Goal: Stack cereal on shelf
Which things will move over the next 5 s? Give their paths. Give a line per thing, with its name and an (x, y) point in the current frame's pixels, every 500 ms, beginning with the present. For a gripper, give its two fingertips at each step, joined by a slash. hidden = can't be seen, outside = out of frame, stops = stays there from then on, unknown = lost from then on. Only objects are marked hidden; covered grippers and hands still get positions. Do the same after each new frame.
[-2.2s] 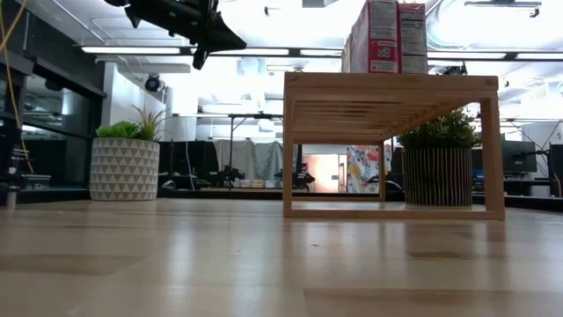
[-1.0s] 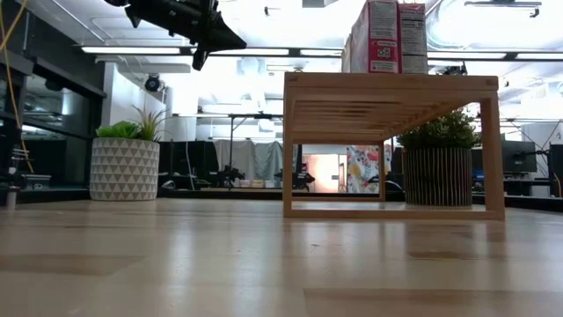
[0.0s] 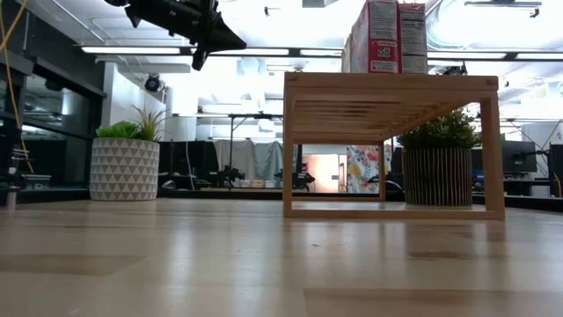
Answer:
robot's right gripper: outside outside outside (349, 37)/(362, 44) (349, 75)/(361, 79) (350, 73)/(364, 79) (349, 72)/(364, 76) (349, 73)/(363, 78) (349, 73)/(363, 78) (349, 74)/(363, 79) (344, 85)/(358, 88)

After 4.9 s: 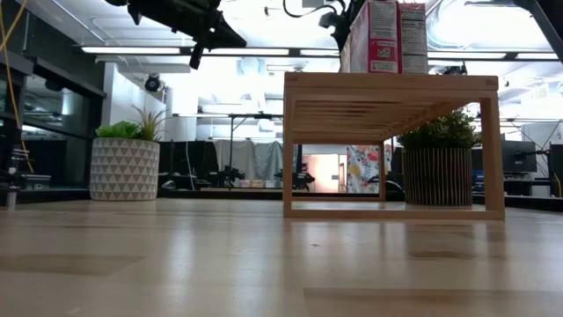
robot's left gripper: (246, 45)/(246, 45) (246, 45)/(246, 45) (246, 45)/(246, 45) (246, 45)/(246, 45) (247, 42)/(247, 42) (256, 42)/(256, 42) (260, 40)/(260, 40) (260, 40)/(260, 40) (260, 40)/(260, 40) (284, 50)/(284, 50) (317, 78)/(317, 78)
robot's right gripper: (344, 85)/(358, 88) (344, 85)/(358, 88) (341, 84)/(363, 89) (336, 79)/(359, 84) (353, 74)/(367, 75) (357, 80)/(357, 80) (351, 85)/(351, 85) (350, 85)/(350, 85) (349, 83)/(349, 83) (358, 83)/(358, 83) (355, 88)/(355, 88)

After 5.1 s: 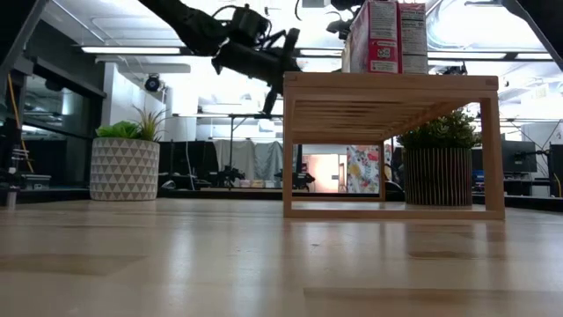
robot's left gripper: (319, 87)/(319, 87) (326, 86)/(326, 86) (325, 85)/(325, 85) (338, 92)/(338, 92) (345, 97)/(345, 97) (331, 103)/(331, 103) (331, 107)/(331, 107) (328, 108)/(328, 108) (326, 108)/(326, 108) (330, 105)/(330, 105) (334, 103)/(334, 103)
robot's right gripper: (354, 89)/(354, 89) (352, 90)/(352, 90) (349, 89)/(349, 89) (350, 88)/(350, 88) (354, 90)/(354, 90) (355, 91)/(355, 91) (355, 91)/(355, 91) (367, 73)/(367, 73) (399, 47)/(399, 47) (417, 97)/(417, 97) (401, 107)/(401, 107)

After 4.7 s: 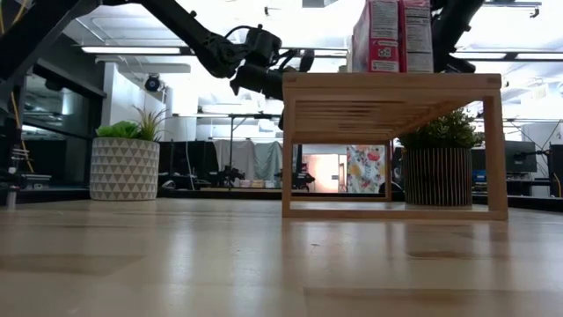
wooden shelf: (393, 145) (395, 145) (396, 145) (396, 145) (396, 145) (398, 145) (400, 145) (406, 145) (411, 145) stops
pink cereal box: (376, 38) (377, 38) (378, 37) (378, 37) (379, 37) (380, 37) (381, 37) (386, 36) stops
pink and white cereal box: (412, 37) (413, 37) (414, 36) (414, 36) (415, 36) (416, 36) (417, 36) (423, 35) stops
robot's left gripper: (334, 103)/(334, 103) (336, 103)/(336, 103) (336, 103)/(336, 103) (334, 105)/(334, 105) (337, 104)/(337, 104) (338, 104)/(338, 104) (339, 103)/(339, 103) (345, 101)/(345, 101) (338, 103)/(338, 103) stops
robot's right gripper: (406, 105)/(406, 105) (396, 104)/(396, 104) (406, 104)/(406, 104) (408, 103)/(408, 103) (396, 97)/(396, 97) (404, 95)/(404, 95) (396, 94)/(396, 94) (383, 99)/(383, 99) (396, 90)/(396, 90) (393, 101)/(393, 101) (384, 110)/(384, 110)

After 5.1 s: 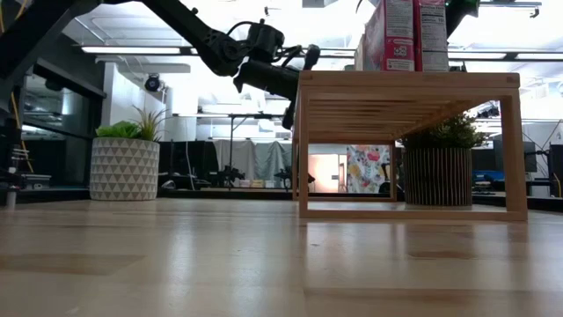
robot's left gripper: (338, 99)/(338, 99) (340, 96)/(340, 96) (318, 81)/(318, 81) (330, 84)/(330, 84) (333, 91)/(333, 91) (339, 93)/(339, 93) (340, 93)/(340, 93) (332, 93)/(332, 93) (297, 56)/(297, 56) (250, 4)/(250, 4) (240, 18)/(240, 18)
robot's right gripper: (384, 110)/(384, 110) (383, 108)/(383, 108) (391, 101)/(391, 101) (387, 97)/(387, 97) (381, 103)/(381, 103) (379, 104)/(379, 104) (379, 103)/(379, 103) (390, 98)/(390, 98) (402, 75)/(402, 75) (400, 31)/(401, 33) outside

